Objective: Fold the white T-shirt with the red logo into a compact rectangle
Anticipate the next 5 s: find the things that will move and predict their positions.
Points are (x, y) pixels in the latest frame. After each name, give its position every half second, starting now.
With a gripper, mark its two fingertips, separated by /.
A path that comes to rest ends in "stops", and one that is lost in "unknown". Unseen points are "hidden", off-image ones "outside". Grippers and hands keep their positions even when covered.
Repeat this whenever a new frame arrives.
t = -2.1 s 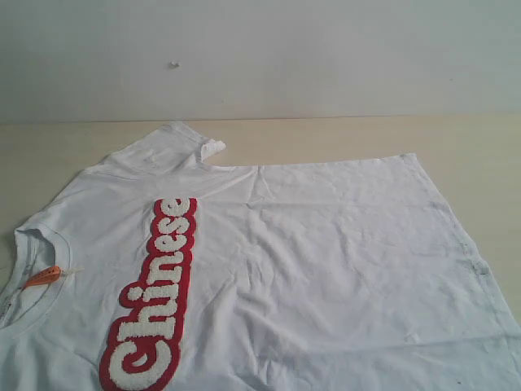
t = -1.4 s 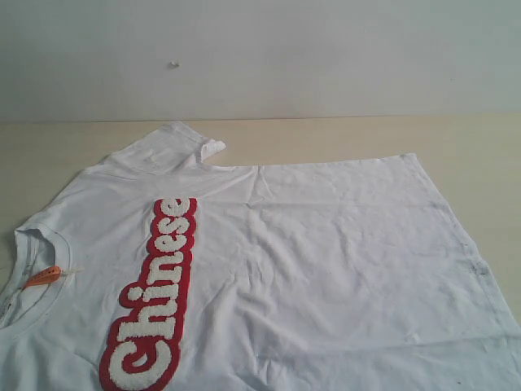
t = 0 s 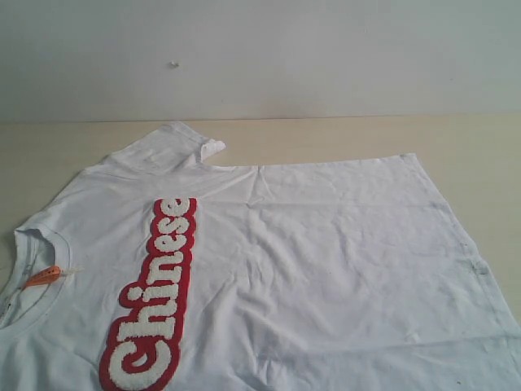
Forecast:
robot's left gripper: outside (6, 126)/(7, 126) (27, 239)/(19, 287) (6, 211)/outside (7, 228)/outside (20, 246)/outside (21, 263)/outside (24, 256)/outside (34, 247)/(7, 313) (26, 255)/(0, 323) (29, 259)/outside
robot's right gripper: outside outside (498, 230)/(514, 182) (495, 237)/(510, 185) (486, 230)/(497, 175) (475, 236)/(484, 182) (464, 242)/(472, 191) (462, 238)/(471, 187) (460, 233)/(469, 183) (460, 233)/(469, 182) (456, 256)/(462, 207)

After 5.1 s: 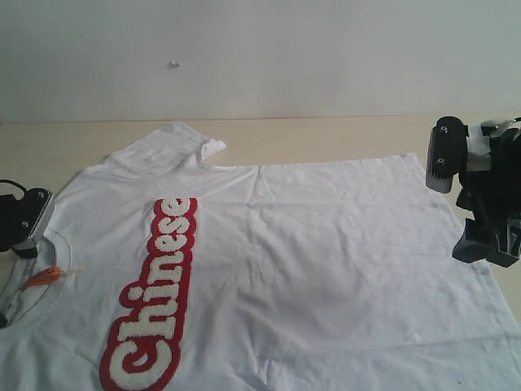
robot's right gripper: (456, 259)/(460, 210) (455, 267)/(455, 218) (480, 285)/(465, 235) (476, 279)/(458, 231) (460, 262)/(446, 214) (472, 294)/(454, 239) (473, 293)/(456, 238) (475, 294)/(460, 245) (476, 295)/(456, 244) stops

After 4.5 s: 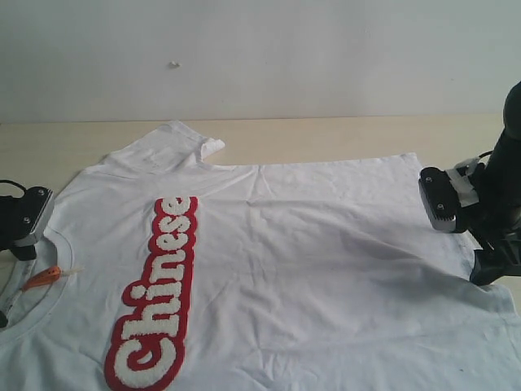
robot's left gripper: (31, 263)/(2, 329) (37, 261)/(8, 328) (37, 261)/(8, 328) (37, 263)/(8, 329) (37, 264)/(8, 330) (37, 264)/(8, 330) (39, 264)/(10, 330) (41, 263)/(15, 328) (33, 290)/(30, 300) (21, 299)/(20, 303) (21, 299)/(20, 303)
robot's right gripper: (473, 294)/(453, 244) (476, 296)/(454, 246) (477, 297)/(454, 247) (476, 297)/(454, 250) (471, 275)/(468, 270) stops

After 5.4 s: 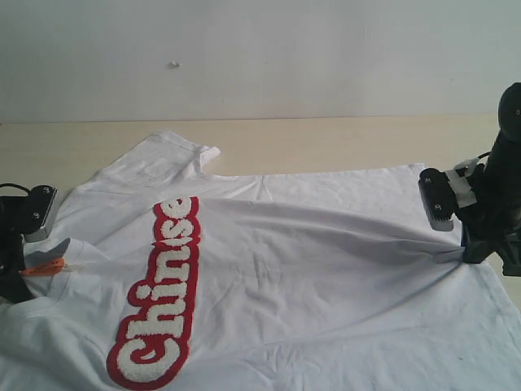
white T-shirt with red logo: (253, 282) (241, 263) (204, 186) (206, 141) (208, 141) (209, 181) (211, 180) (213, 179) (235, 184) (252, 187) (252, 187)
robot's left gripper: (21, 297)/(19, 301) outside outside outside outside outside outside outside outside/(3, 124) outside (86, 176)/(86, 176)
robot's right gripper: (470, 272)/(468, 267) (468, 221)/(467, 216) (514, 98)/(517, 91) outside outside outside (471, 137)/(474, 132) (450, 110)/(453, 105) (459, 69)/(486, 44) (464, 56)/(478, 50) (426, 137)/(427, 137)

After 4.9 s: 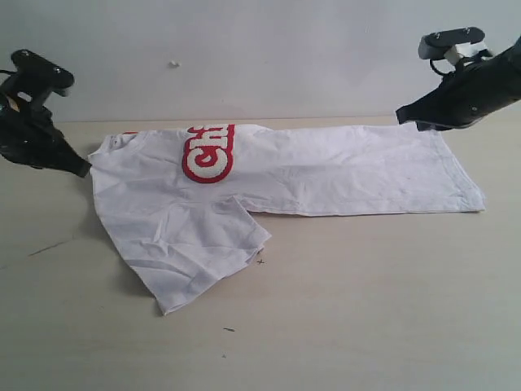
white T-shirt with red logo: (252, 187) (252, 187) (194, 216) (167, 234) (170, 236) (175, 239) (175, 239) (175, 239) (175, 239) (185, 230) (204, 218)
robot's left gripper: (60, 156)/(61, 156) (137, 224)/(138, 224) (59, 269)/(59, 269) (69, 196)/(70, 196) (78, 199)/(78, 199) (65, 266)/(65, 266) (123, 302)/(137, 322) (133, 311)/(158, 353) (114, 323)/(125, 346) (99, 315)/(100, 321) (104, 209)/(103, 214)
robot's right gripper: (419, 124)/(420, 124) (448, 156)/(448, 156) (443, 165)/(444, 165) (394, 176)/(394, 176) (386, 216)/(386, 216) (417, 230)/(418, 230) (415, 225)/(415, 225) stops

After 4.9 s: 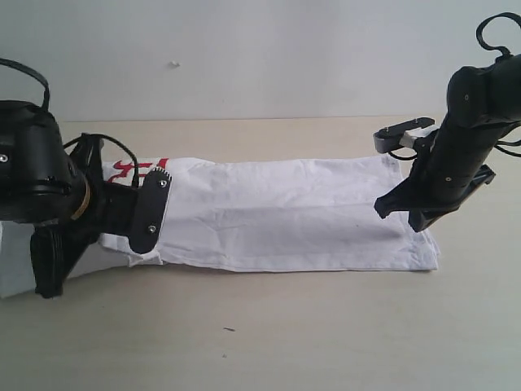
white T-shirt with red logo: (204, 218) (211, 214) (215, 213) stops
robot's left gripper: (93, 224)/(92, 229) (126, 180)/(123, 184) (143, 143)/(143, 153) (122, 209)/(122, 209) (119, 195)/(120, 196) (129, 160)/(129, 161) (143, 177)/(161, 194) (137, 189)/(147, 203) (157, 162)/(163, 175) (159, 147)/(161, 151) (121, 178)/(121, 179)
robot's right gripper: (413, 227)/(413, 227) (411, 223)/(411, 223) (408, 217)/(409, 217) (409, 218)/(409, 217) (405, 217)/(405, 217) (402, 211)/(402, 211) stops

